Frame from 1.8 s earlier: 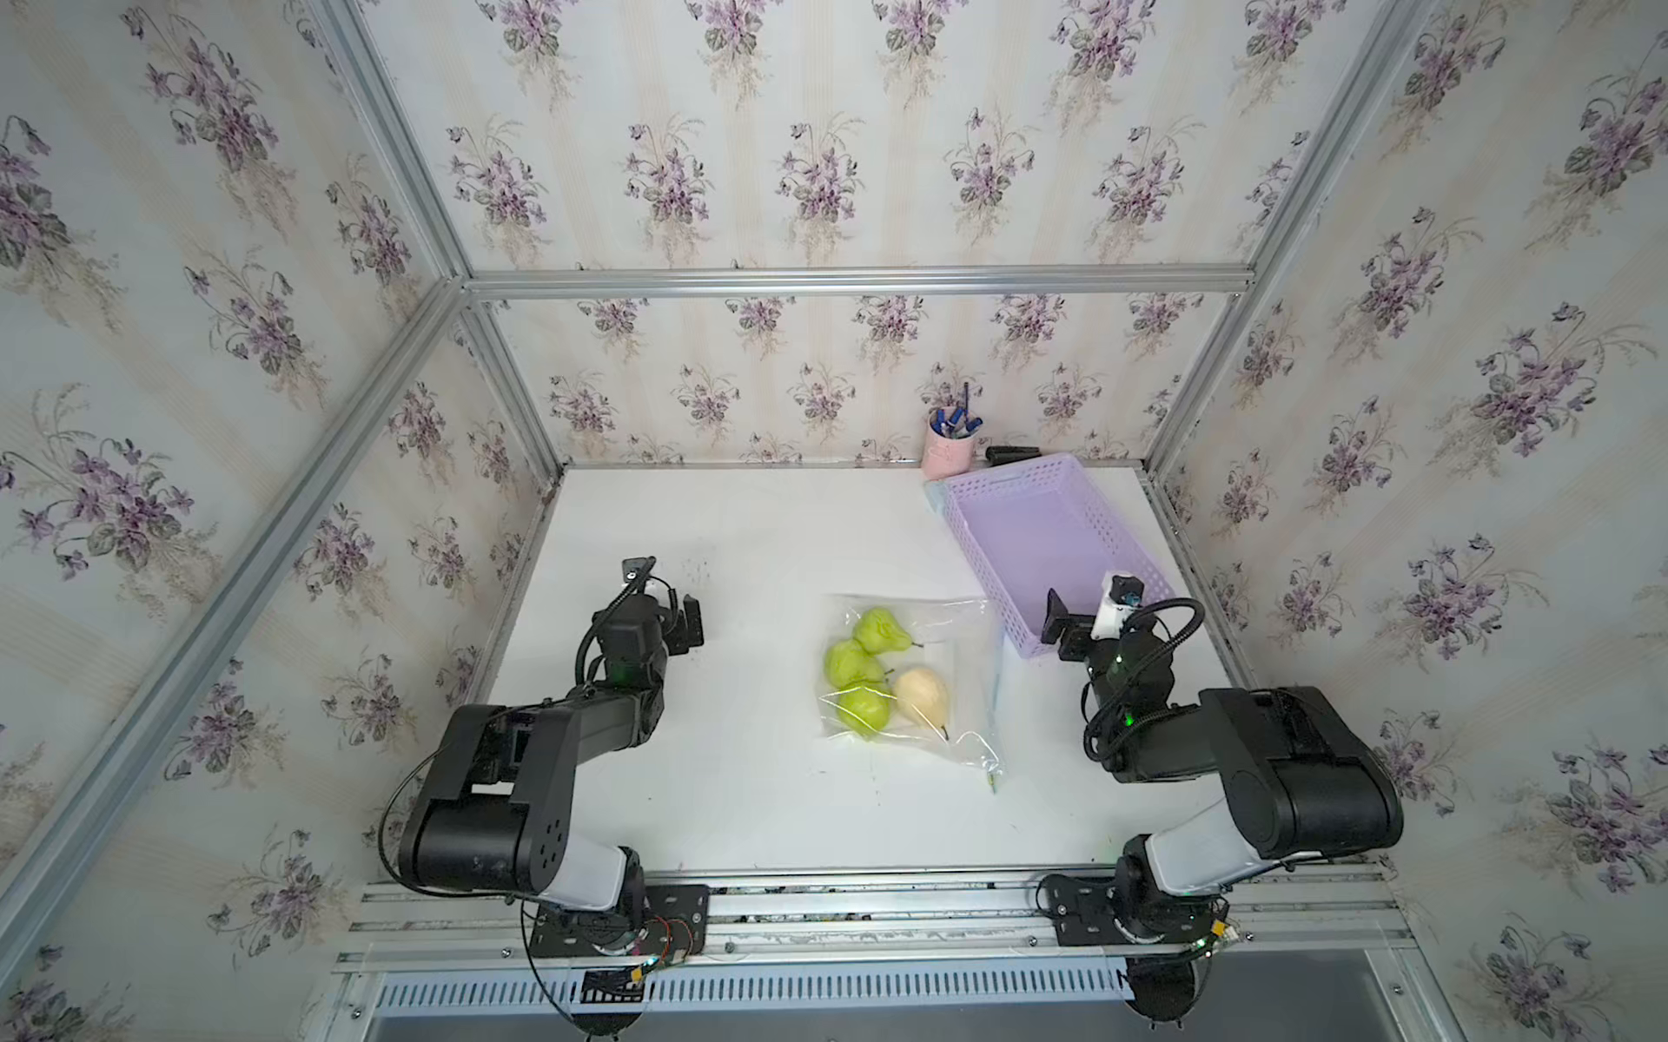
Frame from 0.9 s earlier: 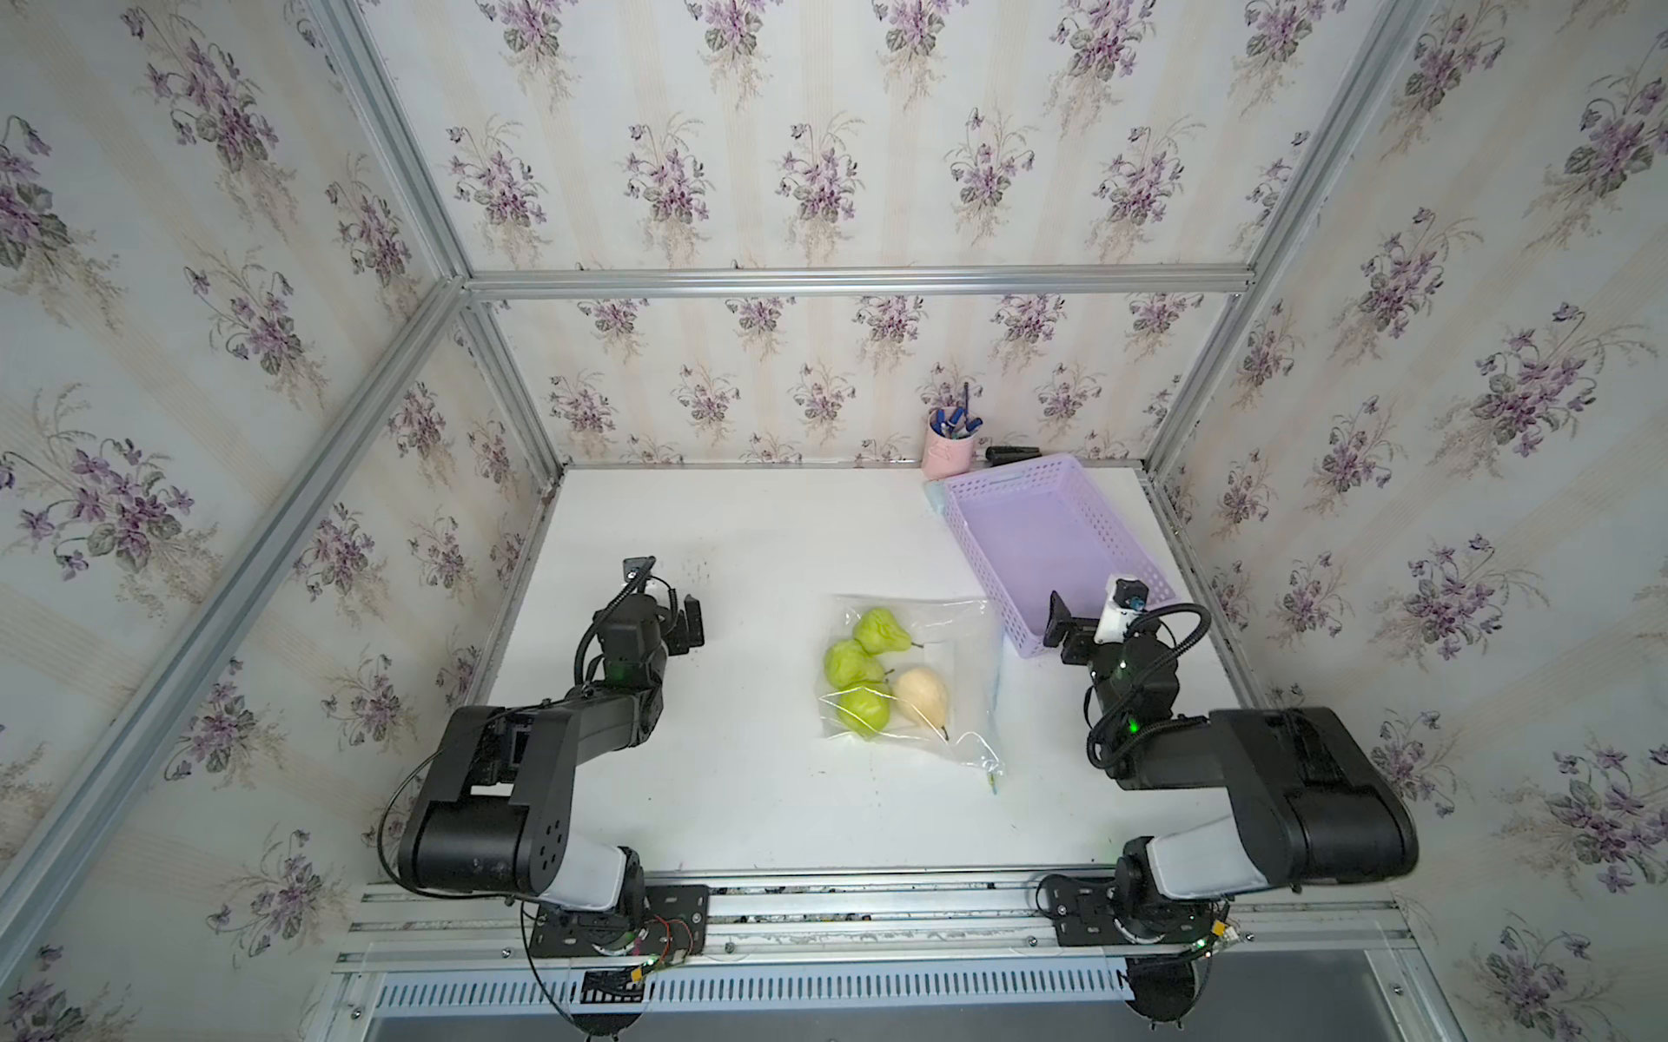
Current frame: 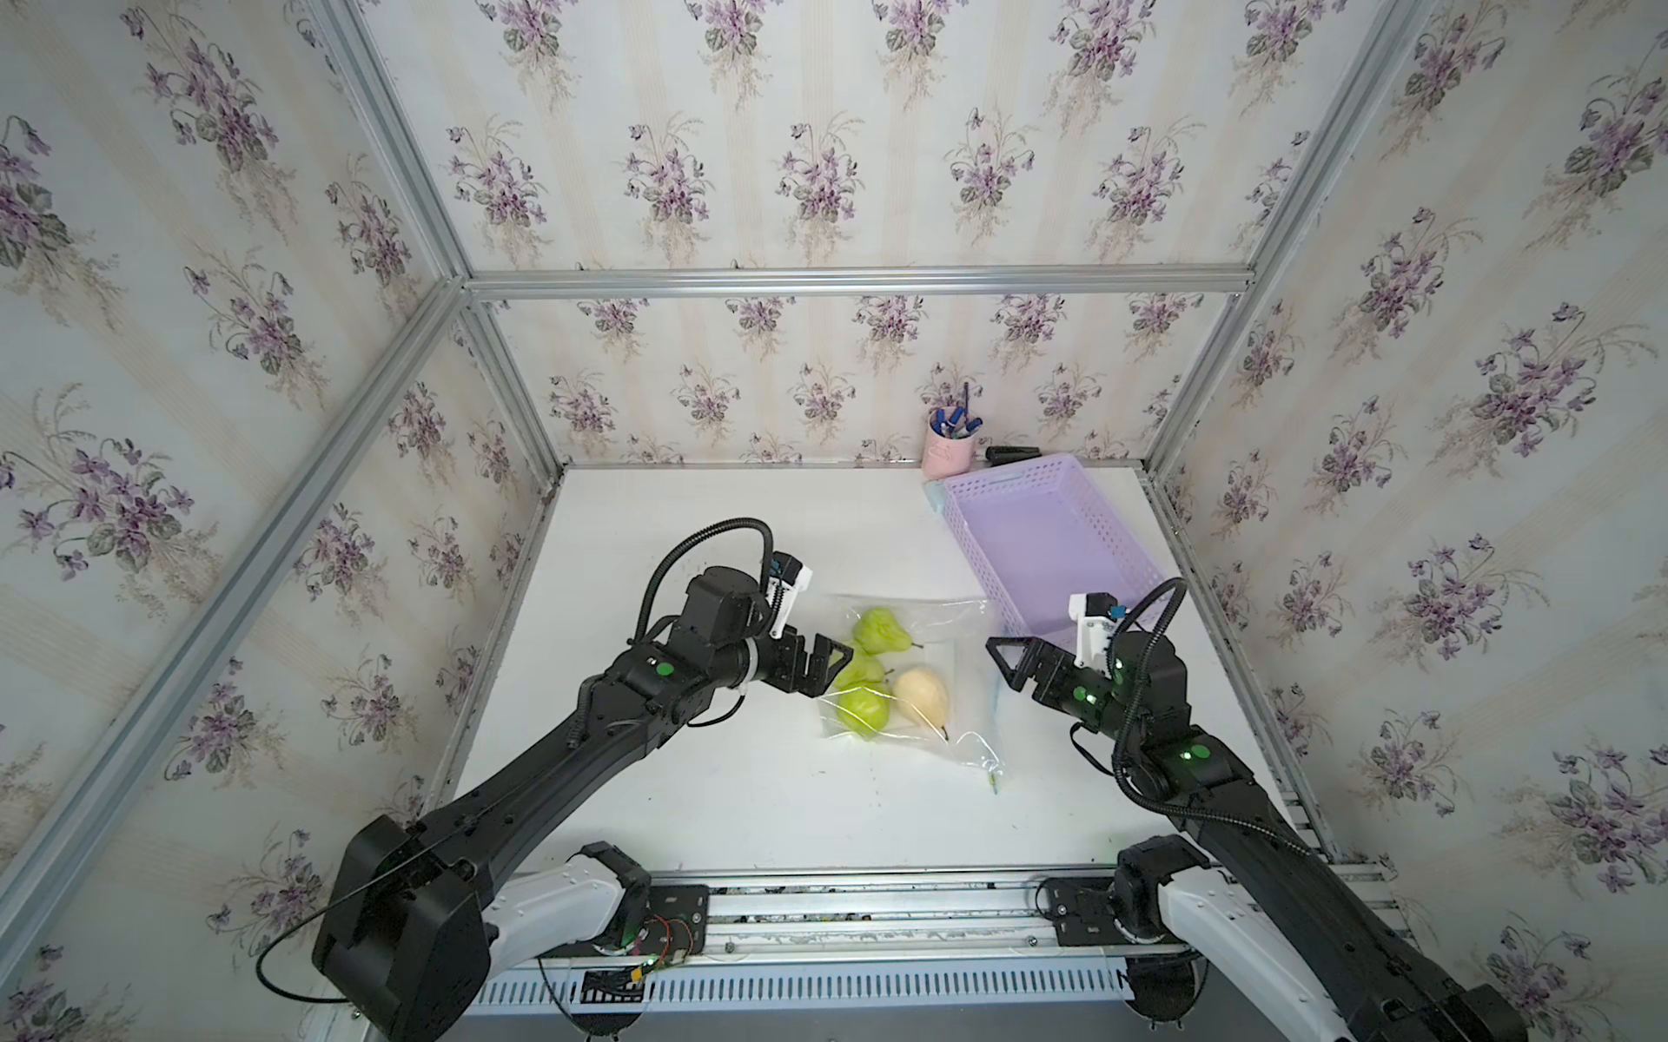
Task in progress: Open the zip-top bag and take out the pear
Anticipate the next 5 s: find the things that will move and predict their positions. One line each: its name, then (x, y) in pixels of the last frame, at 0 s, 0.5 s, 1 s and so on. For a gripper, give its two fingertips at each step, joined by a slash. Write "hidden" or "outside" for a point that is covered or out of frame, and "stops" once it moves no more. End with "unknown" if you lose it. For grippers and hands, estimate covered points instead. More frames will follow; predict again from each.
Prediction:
clear zip-top bag: (912, 677) (912, 677) (899, 660) (876, 637) (858, 620) (850, 624) (845, 625) (835, 629) (847, 613) (851, 618) (854, 632)
pale yellow pear: (920, 696) (920, 696) (908, 677) (879, 649) (852, 629) (848, 634) (849, 636) (841, 643) (863, 627) (864, 640) (865, 656)
green pear: (881, 630) (881, 630) (869, 625) (848, 613) (833, 602) (821, 642) (822, 662) (809, 671) (865, 637) (891, 642) (893, 661)
green pear: (850, 664) (850, 664) (843, 657) (825, 645) (810, 636) (814, 664) (814, 677) (799, 686) (831, 656) (836, 663) (836, 679)
green pear: (865, 703) (865, 703) (860, 697) (843, 677) (826, 661) (824, 679) (810, 689) (791, 697) (814, 668) (815, 676) (815, 692)
robot's left gripper: (797, 636)/(851, 651) (782, 640)/(838, 659) (778, 638)/(832, 672) (856, 670)/(884, 744) (874, 614)/(909, 662) (858, 635)/(859, 637) (822, 603)/(823, 604) (815, 605)/(815, 606) (803, 603)/(808, 612) (801, 557)/(837, 624) (822, 562)/(832, 576)
robot's right gripper: (990, 642)/(1028, 659) (981, 659)/(1018, 676) (963, 680)/(965, 681) (883, 586)/(884, 587) (880, 593)/(882, 594) (883, 557)/(905, 573) (908, 633)/(941, 584) (882, 597)/(917, 550) (880, 546)/(882, 542) (876, 553)/(877, 550) (883, 577)/(884, 575)

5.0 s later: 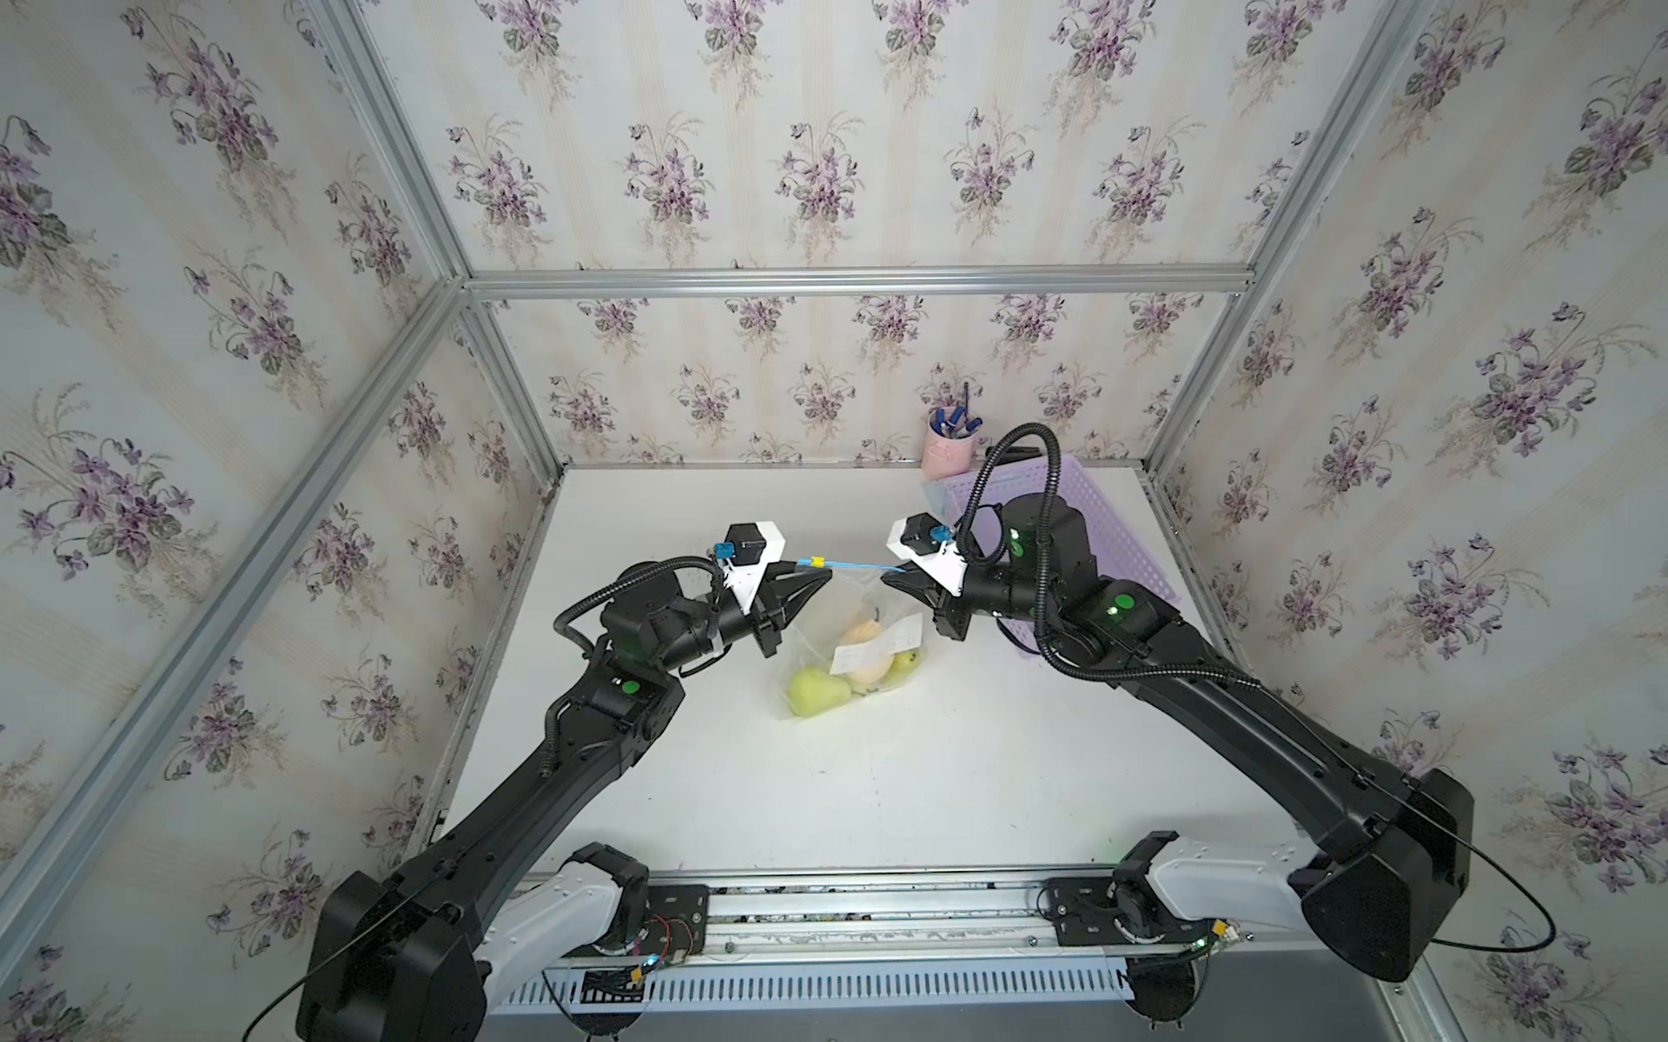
clear zip-top bag: (855, 633) (850, 640) (852, 645) (852, 646) (850, 646) (850, 646) (845, 640) (842, 636) (837, 636) (837, 636) (829, 669)
pale yellow pear: (865, 656) (860, 664) (860, 669) (860, 669) (858, 669) (849, 674) (839, 675) (826, 672) (816, 677) (813, 677) (808, 697)
green pear: (894, 662) (889, 669) (889, 672) (889, 672) (887, 672) (878, 676) (867, 679) (855, 683) (842, 693) stops
green pear: (837, 680) (829, 690) (831, 692) (831, 693) (829, 693) (820, 693) (808, 691) (795, 685) (784, 690) stops
green pear: (816, 693) (808, 703) (810, 708) (810, 709) (806, 706) (797, 708) (785, 702) (769, 690) (753, 693) (751, 693) (752, 714)
robot's left gripper: (825, 566)/(830, 573) (841, 587)/(842, 589) (845, 597)/(846, 600) (844, 597)/(845, 600) (840, 597)/(841, 599) (828, 594)/(828, 597) (817, 585)/(818, 587) (803, 572)/(804, 573) (790, 563)/(790, 565) (788, 561)/(789, 563) (809, 604)/(809, 606)
robot's right gripper: (884, 578)/(885, 575) (885, 618)/(891, 555) (833, 597)/(833, 555) (833, 589)/(833, 574) (836, 585)/(836, 580) (850, 588)/(850, 583) (885, 591)/(886, 587) (942, 590)/(944, 585) (967, 602)/(968, 597) (975, 610)/(977, 605) (909, 594)/(920, 544)

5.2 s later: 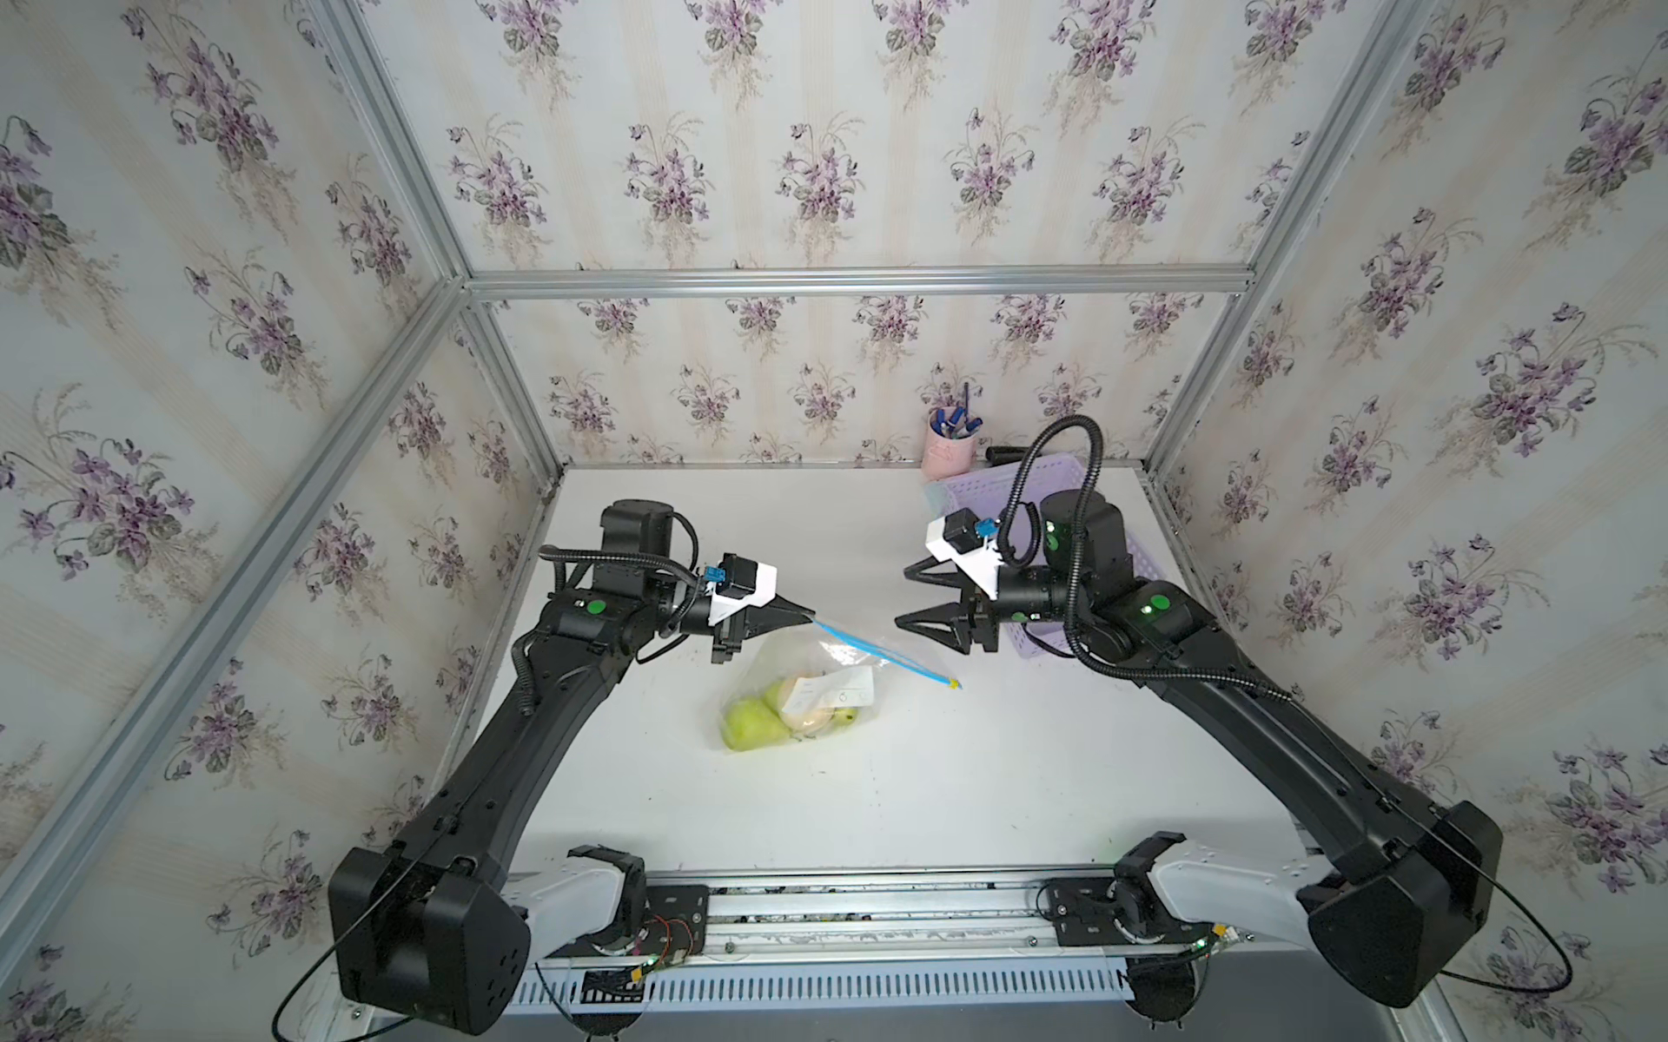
clear zip-top bag: (826, 685) (824, 693) (824, 693) (825, 688) (826, 677) (832, 660) (837, 643) (837, 635) (837, 626) (813, 628) (782, 640)
pale yellow pear: (805, 706) (803, 711) (803, 711) (804, 712) (805, 711) (819, 698) (831, 685) (830, 682) (827, 675) (800, 667) (769, 665)
green pear: (834, 706) (831, 711) (831, 711) (834, 711) (837, 709) (847, 692) (858, 677) (857, 677) (855, 677) (798, 644) (725, 606)
green pear: (784, 701) (782, 703) (782, 703) (783, 703) (784, 701) (795, 691) (805, 683) (803, 678) (798, 670) (766, 653) (728, 639)
green pear: (753, 724) (751, 732) (751, 732) (752, 733) (753, 732) (769, 723) (784, 713) (782, 701) (777, 685) (747, 677) (712, 678)
robot's left gripper: (813, 615)/(813, 617) (812, 629)/(812, 631) (812, 629)/(812, 631) (812, 630)/(812, 632) (776, 555)/(799, 607) (805, 624)/(838, 601) (751, 626)/(780, 593) (829, 624)/(865, 596) (850, 579)/(851, 578) (748, 444)/(750, 443) (841, 604)/(843, 604)
robot's right gripper: (895, 622)/(903, 577) (882, 671)/(886, 632) (882, 682)/(886, 640) (882, 656)/(886, 635) (868, 607)/(869, 605) (845, 553)/(847, 553) (846, 557)/(848, 557) (849, 558)/(850, 558) (853, 562)/(854, 562) (822, 510)/(824, 511) (864, 619)/(865, 620)

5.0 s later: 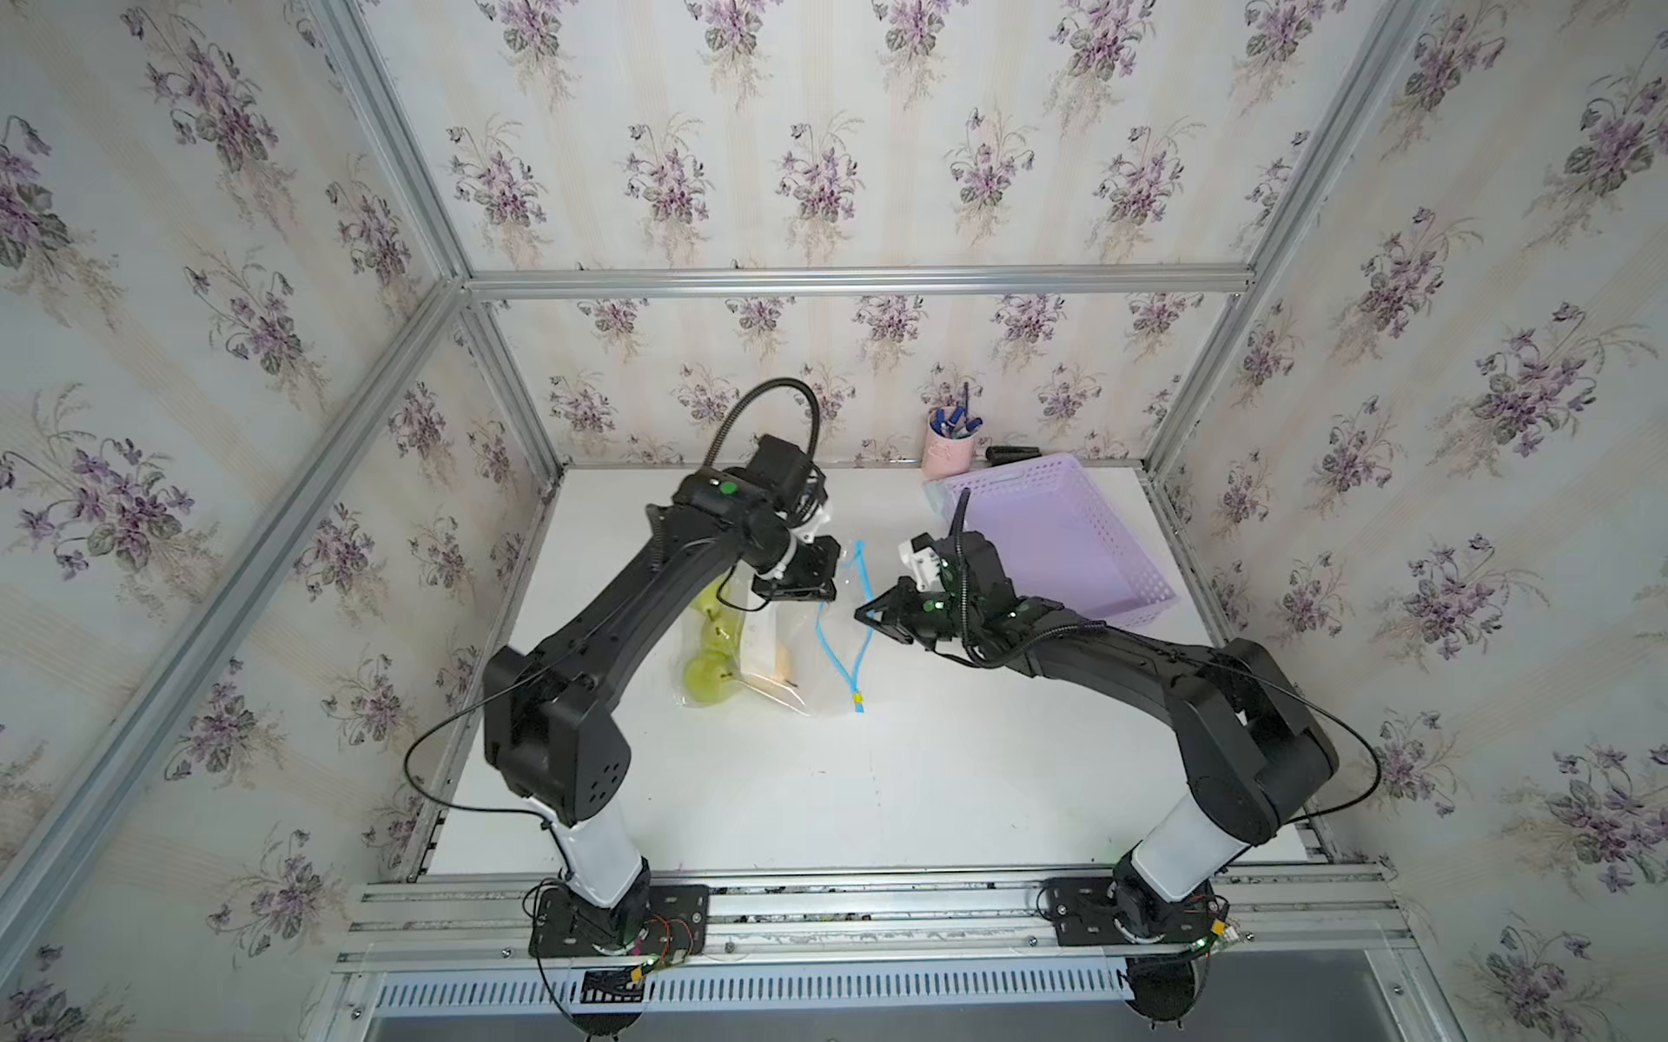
clear zip-top bag: (779, 638) (810, 663) (822, 669) (820, 661) (813, 652) (814, 655) (821, 662) (828, 669) (839, 672) (849, 674) (852, 669)
pale yellow pear: (766, 664) (808, 677) (820, 677) (817, 676) (813, 675) (816, 679) (826, 687) (836, 695) (849, 688) (862, 680) (868, 672)
green pear: (722, 604) (759, 627) (772, 619) (758, 614) (741, 608) (749, 610) (770, 615) (791, 620) (803, 617) (815, 613) (821, 617)
green pear: (725, 638) (768, 648) (777, 646) (773, 644) (766, 639) (775, 639) (797, 641) (819, 643) (832, 642) (844, 641) (852, 638)
green pear: (709, 677) (743, 682) (750, 678) (755, 680) (748, 680) (754, 684) (770, 691) (786, 698) (797, 689) (808, 680) (810, 674)
robot's left gripper: (833, 594)/(834, 593) (887, 637)/(888, 636) (904, 635)/(905, 635) (891, 618)/(917, 609) (676, 678)/(730, 649) (730, 649)/(731, 648) (804, 660)/(812, 657) (761, 646)/(781, 635) (799, 696)/(807, 692) (827, 695)/(839, 690) (823, 674)/(837, 669)
robot's right gripper: (856, 615)/(856, 615) (926, 615)/(950, 620) (908, 661)/(910, 661) (882, 670)/(886, 671) (865, 656)/(874, 658) (862, 657)/(871, 658) (862, 666)/(878, 669) (883, 686)/(891, 683) (879, 693)/(887, 690) (874, 700)/(893, 693) (863, 673)/(885, 670)

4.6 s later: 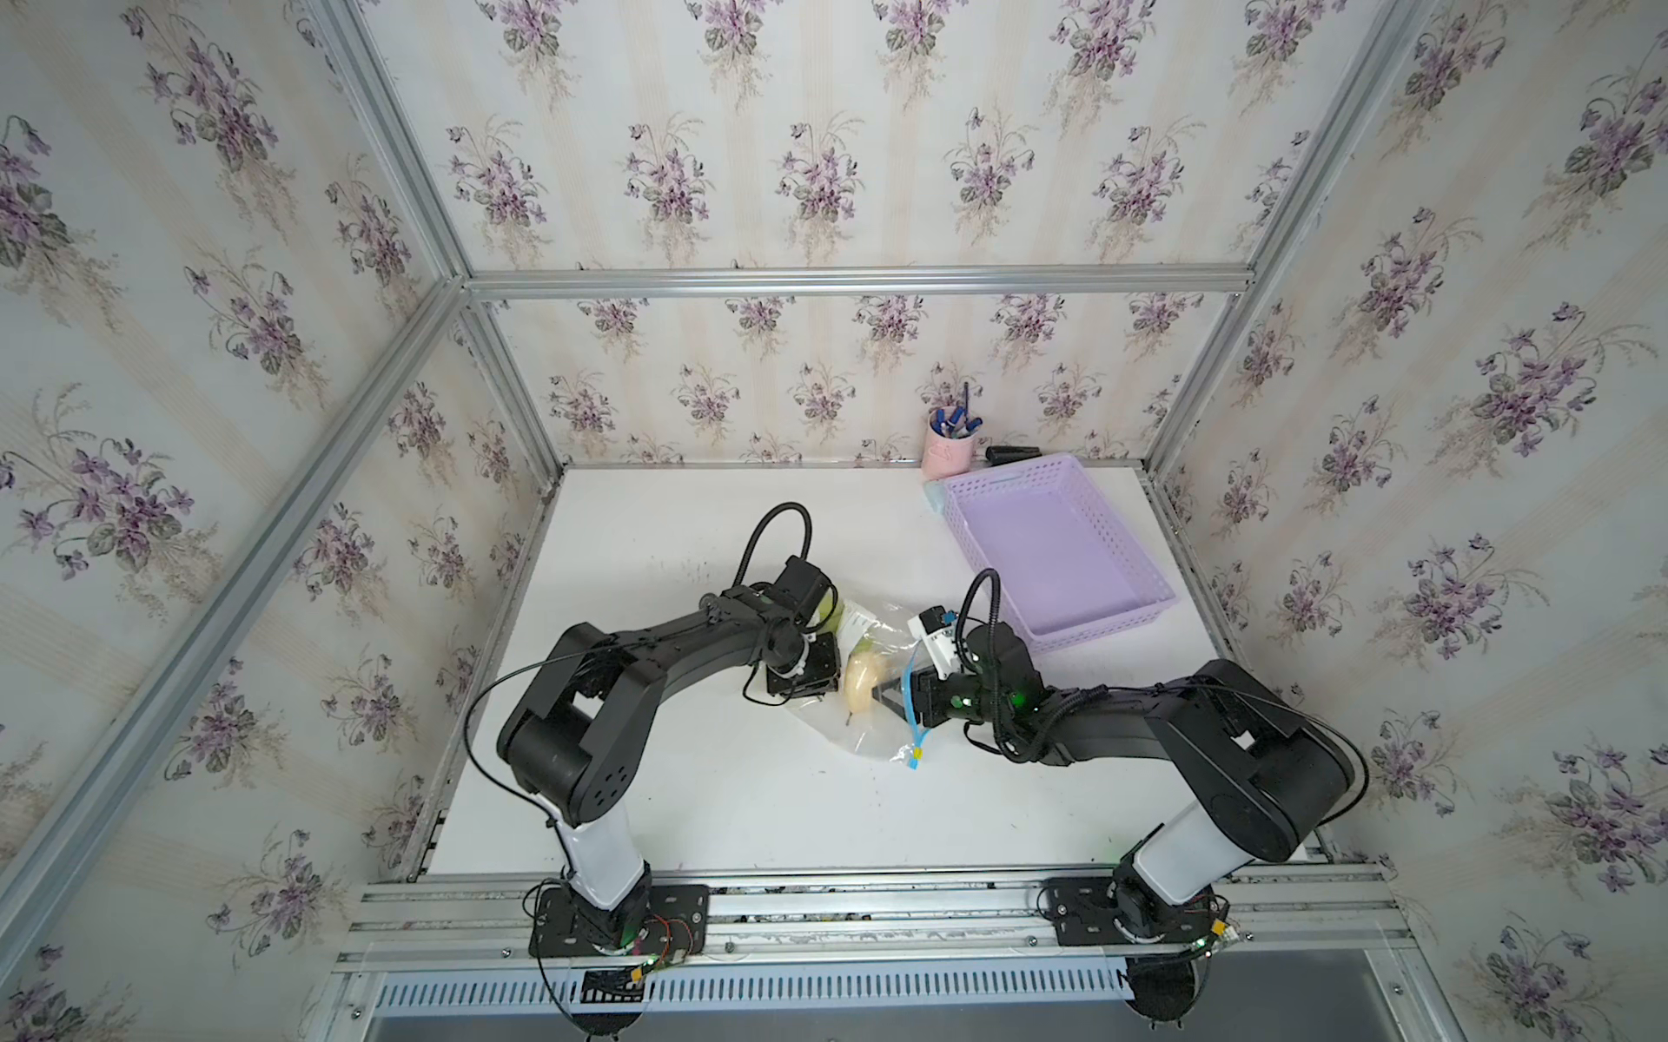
clear zip-top bag: (852, 675) (852, 666) (852, 658) (850, 656) (850, 660) (852, 662) (851, 660) (849, 658) (845, 654) (833, 643) (827, 636)
pale yellow pear: (865, 677) (869, 670) (872, 663) (908, 664) (958, 658) (1029, 573) (1031, 540) (1017, 521) (1006, 505) stops
green pear: (847, 641) (854, 637) (861, 634) (851, 630) (833, 625) (830, 621) (831, 621) (831, 622) (831, 620) (830, 605) (830, 595)
green pear: (810, 677) (809, 673) (808, 668) (792, 664) (774, 662) (769, 655) (768, 654) (767, 654) (765, 652) (759, 640) (758, 629)
robot's left gripper: (825, 691)/(837, 686) (824, 685)/(837, 680) (845, 682)/(858, 677) (810, 680)/(823, 674) (817, 647)/(834, 638) (711, 640)/(766, 617) (704, 640)/(751, 608) (740, 618)/(779, 591) (793, 622)/(810, 614) (808, 623)/(824, 615) (803, 567)/(808, 563)
robot's right gripper: (874, 693)/(893, 686) (859, 671)/(882, 669) (845, 663)/(874, 664) (881, 662)/(906, 660) (920, 677)/(946, 668) (1014, 533)/(1047, 552) (1008, 618)/(1024, 626) (935, 681)/(936, 682) (886, 646)/(897, 653) (846, 618)/(865, 621) (869, 630)/(891, 633)

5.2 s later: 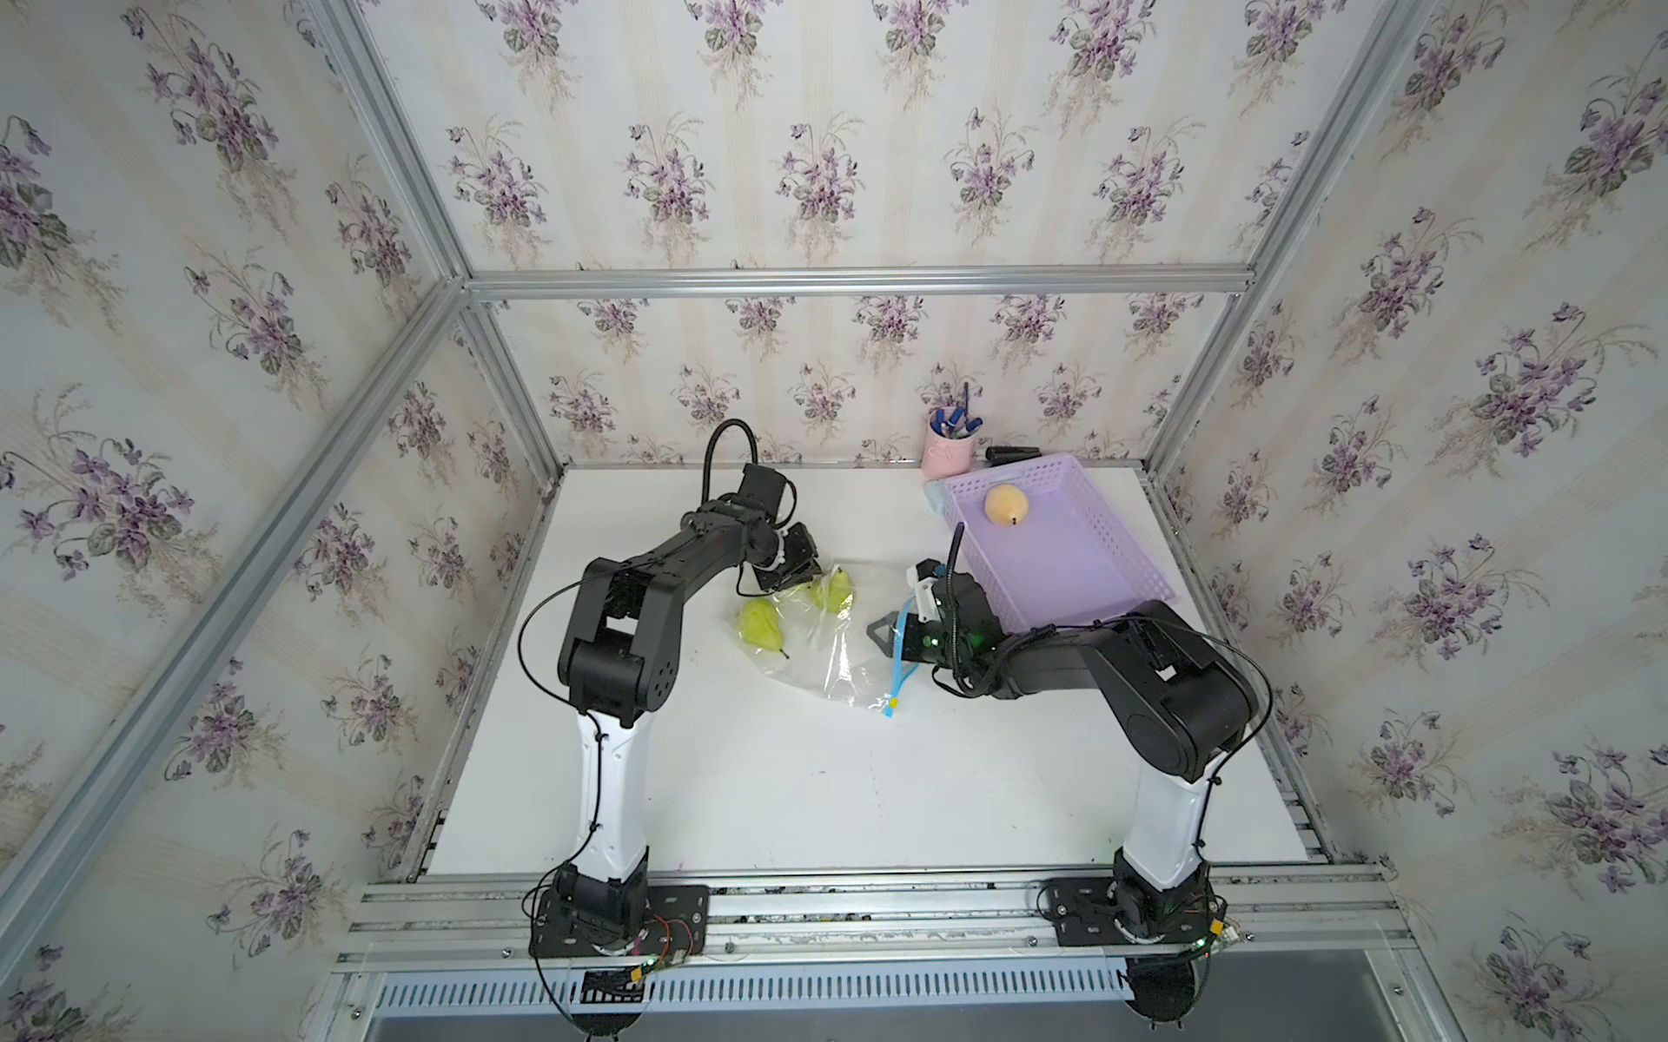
clear zip-top bag: (829, 636) (839, 636) (850, 630) (841, 645) (834, 659) (836, 661) (837, 662) (838, 659) (839, 660) (831, 668) (830, 676)
green pear: (797, 586) (808, 581) (813, 584) (807, 585) (797, 586) (794, 588) (792, 589) (793, 591) (795, 599) (790, 609) (791, 621)
green pear: (831, 594) (868, 607) (881, 623) (911, 642) (938, 664) (1013, 594) (1033, 552) (1024, 539) stops
green pear: (761, 625) (784, 610) (795, 615) (768, 633) (743, 646) (743, 644) (743, 643) (755, 640) (779, 644) (787, 661) (787, 674)
robot's left gripper: (813, 577)/(821, 570) (851, 595)/(864, 586) (870, 609)/(879, 602) (859, 616)/(869, 609) (803, 624)/(813, 613) (752, 578)/(775, 559) (682, 625)/(719, 601) (750, 599)/(751, 599) (746, 605)/(747, 605) (752, 609)/(753, 608) (746, 639)/(747, 638)
robot's right gripper: (868, 631)/(890, 634) (871, 631)/(901, 634) (864, 616)/(897, 611) (878, 622)/(900, 617) (919, 641)/(940, 638) (1021, 541)/(1045, 550) (981, 545)/(1025, 553) (906, 617)/(942, 615) (959, 689)/(960, 689) (927, 686)/(927, 686) (927, 686)/(928, 686)

